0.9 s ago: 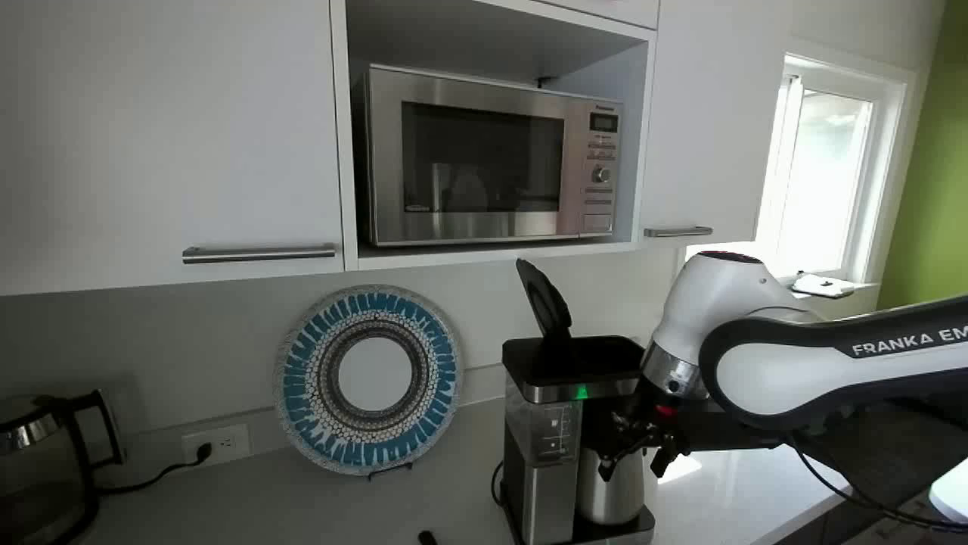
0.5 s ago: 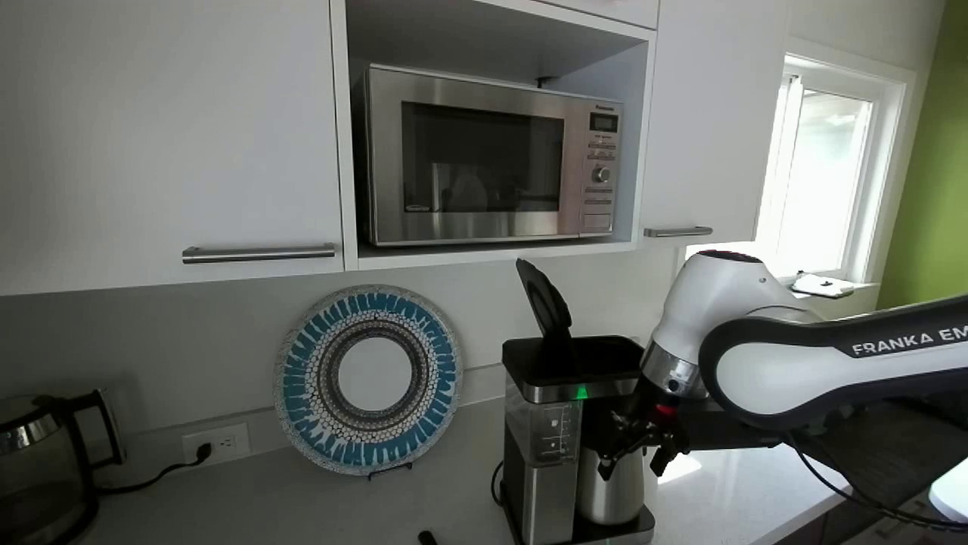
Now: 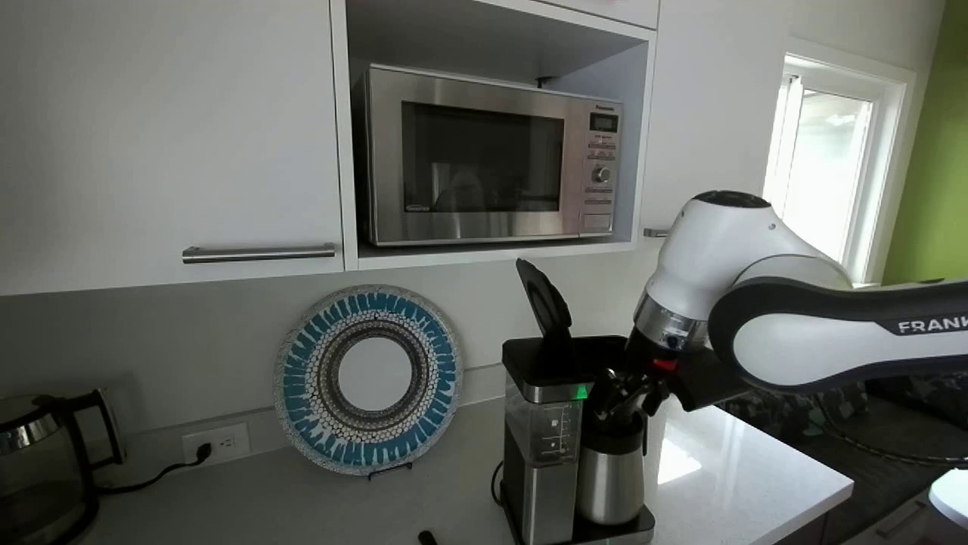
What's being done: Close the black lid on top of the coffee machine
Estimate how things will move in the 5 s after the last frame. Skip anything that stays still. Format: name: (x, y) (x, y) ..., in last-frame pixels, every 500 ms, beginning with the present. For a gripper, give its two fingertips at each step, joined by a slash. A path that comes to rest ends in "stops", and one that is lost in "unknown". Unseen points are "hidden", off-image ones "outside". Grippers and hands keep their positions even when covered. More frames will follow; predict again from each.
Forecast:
black coffee machine lid: (546, 307) (546, 307) (546, 307) (546, 307) (546, 307) (546, 307) (552, 306) (571, 307) (607, 356) stops
gripper: (645, 413)/(601, 427) (644, 354)/(602, 377) (642, 343)/(602, 367) (637, 298)/(605, 333) (611, 268)/(580, 312) (582, 250)/(548, 295) (588, 243)/(551, 285) (617, 228)/(578, 268) (643, 228)/(603, 264) (653, 254)/(611, 277) (661, 268)/(618, 272)

